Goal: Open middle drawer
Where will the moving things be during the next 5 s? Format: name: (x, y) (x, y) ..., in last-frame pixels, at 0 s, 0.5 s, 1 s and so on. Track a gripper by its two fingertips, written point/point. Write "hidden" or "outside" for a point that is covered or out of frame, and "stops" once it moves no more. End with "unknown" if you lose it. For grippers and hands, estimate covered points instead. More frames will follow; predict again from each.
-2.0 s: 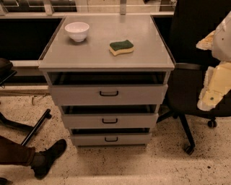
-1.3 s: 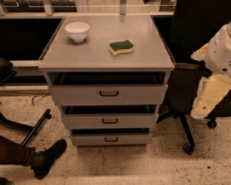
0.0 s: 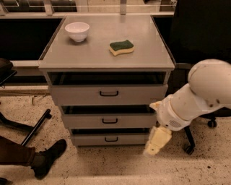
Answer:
robot gripper: (150, 105)/(147, 155) (136, 120)/(128, 163) (128, 122)/(117, 161) (124, 120)/(112, 156) (123, 117)/(111, 151) (122, 114)/(111, 146) (122, 113)/(111, 144) (125, 109)/(112, 137) (127, 106)/(112, 130) stops

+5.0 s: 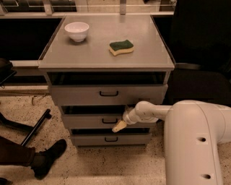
gray drawer with black handle: (109, 117) (109, 119) (109, 124) (109, 124) (109, 125) (109, 129) (109, 132) stops
robot gripper: (126, 106)/(113, 131) (130, 111)/(116, 138) (132, 119)/(119, 147) (132, 120)/(120, 149) (132, 123)/(120, 153) (139, 133)/(126, 166) (144, 141)/(130, 176) (140, 136)/(125, 171) (135, 135)/(122, 169) (130, 134)/(118, 168) (129, 134)/(117, 168)

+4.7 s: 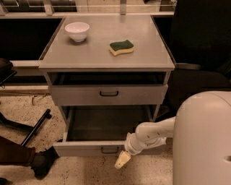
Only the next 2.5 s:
gray drawer with black handle: (109, 132) (109, 132) (109, 134) (109, 137) (109, 138) (109, 140)
robot gripper: (129, 133)/(117, 167) (129, 135)/(117, 168) (133, 139)/(121, 173) (140, 146)/(128, 181) (144, 148)/(131, 184) (142, 152)/(132, 184)

